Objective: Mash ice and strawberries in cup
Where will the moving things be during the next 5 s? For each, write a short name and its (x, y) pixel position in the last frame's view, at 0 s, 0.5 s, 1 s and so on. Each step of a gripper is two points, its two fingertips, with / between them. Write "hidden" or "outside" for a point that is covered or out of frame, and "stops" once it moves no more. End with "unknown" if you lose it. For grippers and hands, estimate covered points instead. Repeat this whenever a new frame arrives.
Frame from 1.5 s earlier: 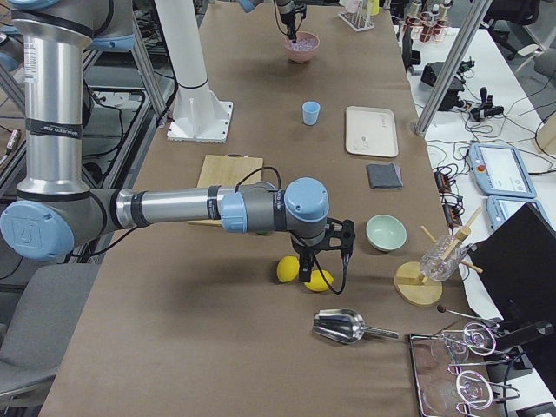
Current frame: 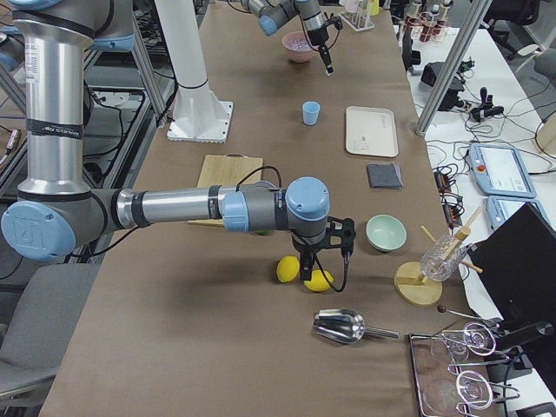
clear ice cube: (329, 73) (325, 83) (321, 93) (317, 103) hidden hidden hidden hidden hidden hidden hidden
robot's left gripper: (329, 75)/(330, 77) (324, 101)/(324, 103) (318, 105)/(319, 107) (317, 105)/(317, 107) (314, 98)/(315, 104) (320, 70)/(320, 78) (329, 41)/(328, 49) (332, 22)/(330, 30) stops
robot's right gripper: (310, 243)/(308, 274) (310, 243)/(307, 274) (310, 243)/(307, 274) (310, 243)/(307, 274) (311, 242)/(309, 272) (329, 213)/(331, 241) (338, 187)/(343, 210) (332, 181)/(336, 200) (323, 180)/(327, 199) (320, 183)/(324, 201) (319, 185)/(323, 203)

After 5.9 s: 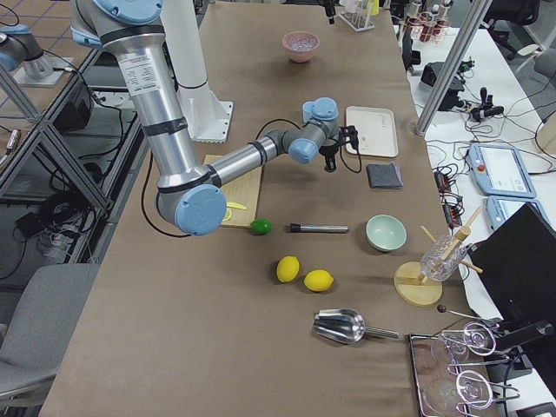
red strawberry: (330, 169) (330, 127) (319, 115) (309, 109) hidden hidden hidden hidden hidden hidden hidden
robot's right gripper: (330, 164)/(332, 171) (333, 121)/(334, 128) (317, 106)/(318, 112) (311, 104)/(312, 110) (310, 101)/(311, 106) (311, 101)/(312, 106) (313, 95)/(315, 109) (330, 113)/(331, 130) (337, 170)/(340, 189) (346, 204)/(351, 225) (340, 213)/(345, 233)

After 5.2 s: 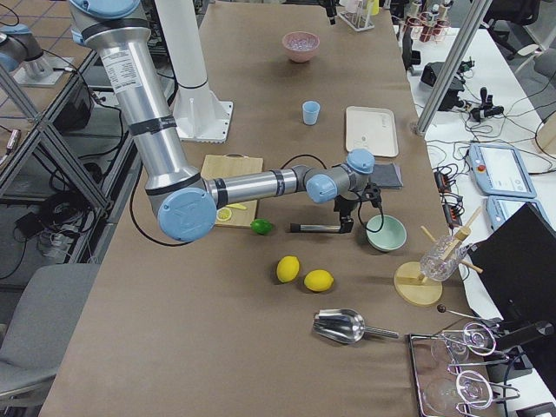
steel muddler with black tip: (318, 228) (318, 228) (318, 228) (318, 228) (320, 226) (323, 222) (345, 188) (341, 152) (335, 117) (332, 97) (328, 77)
robot's left gripper: (333, 21)/(332, 29) (334, 21)/(332, 29) (334, 21)/(332, 29) (334, 22)/(332, 30) (334, 22)/(332, 30) (335, 21)/(333, 30) (336, 20)/(334, 29) (335, 16)/(333, 24) (330, 1)/(332, 9) outside/(326, 2) outside/(324, 2)
robot's right gripper: (336, 213)/(342, 233) (334, 216)/(339, 236) (333, 220)/(337, 240) (333, 227)/(337, 243) (335, 228)/(337, 236) (340, 218)/(342, 225) (362, 184)/(365, 190) (365, 137)/(368, 143) (351, 103)/(355, 108) (332, 74)/(336, 79) (336, 59)/(340, 64)

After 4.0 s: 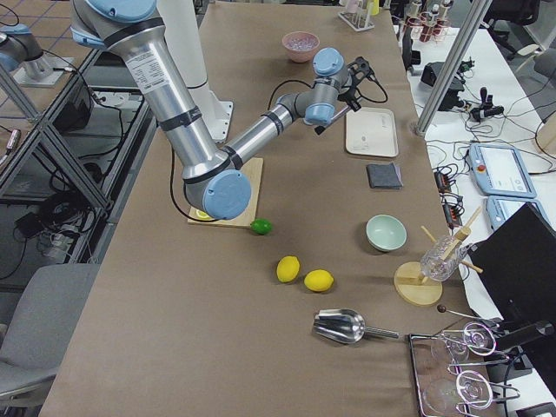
steel muddler with black tip: (335, 117) (332, 98) (328, 78) (326, 77) (323, 82) (320, 86) (317, 91) (318, 86) (320, 78) (321, 76) (320, 82)
robot's left gripper: (331, 1)/(333, 10) outside/(326, 2) outside/(324, 1) stops
robot's right gripper: (352, 104)/(356, 109) (332, 75)/(336, 79) (336, 59)/(340, 64) (333, 63)/(337, 68) (330, 68)/(334, 72) (327, 72)/(332, 76) (323, 76)/(328, 80) (322, 79)/(326, 82) (324, 64)/(329, 68) (333, 58)/(337, 62) (333, 66)/(338, 70)

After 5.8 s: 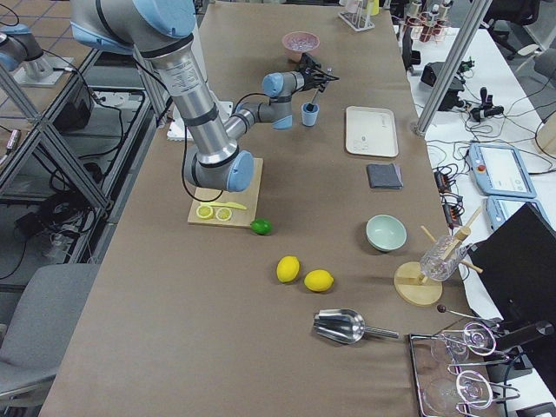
steel muddler with black tip: (319, 91) (324, 81) (325, 78) (323, 80) (321, 81) (331, 96) (349, 121) (367, 146) (364, 173) (345, 202) (327, 211)
robot's left gripper: outside/(324, 5) outside/(325, 5) outside/(325, 5) outside/(326, 5) outside/(326, 5) outside/(326, 5) outside/(328, 5) (326, 10)/(328, 17) (327, 19)/(327, 26) (329, 24)/(328, 32) (334, 27)/(332, 34)
robot's right gripper: (326, 76)/(330, 80) (332, 64)/(336, 68) (330, 70)/(335, 74) (326, 78)/(330, 82) (325, 75)/(329, 79) (337, 60)/(341, 64) (369, 66)/(373, 70) (396, 127)/(399, 132) (382, 164)/(384, 170) (362, 202)/(363, 208) (343, 213)/(344, 219)

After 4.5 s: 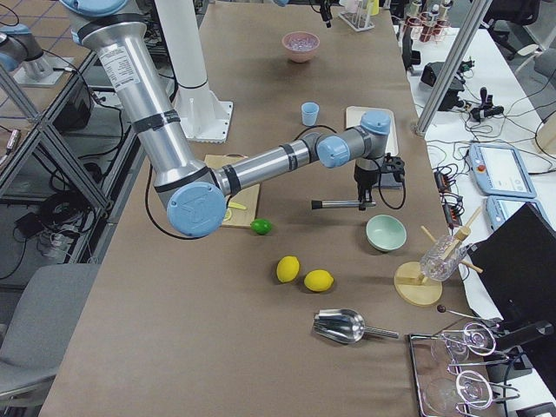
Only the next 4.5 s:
steel muddler with black tip: (343, 204) (326, 212) (320, 214) (316, 215) (316, 217) hidden hidden hidden hidden hidden
robot's left gripper: (329, 24)/(328, 32) (334, 27)/(333, 35) (339, 29)/(338, 38) (341, 30)/(339, 38) (341, 30)/(339, 39) (341, 30)/(338, 39) (342, 24)/(339, 34) (342, 20)/(340, 30) (343, 5)/(340, 15) outside
robot's right gripper: (361, 204)/(362, 210) (341, 213)/(343, 219) (333, 214)/(333, 220) (332, 218)/(332, 223) (333, 213)/(335, 227) (345, 207)/(347, 227) (346, 222)/(350, 246) (317, 269)/(320, 300) (305, 283)/(305, 316) (307, 283)/(306, 316)

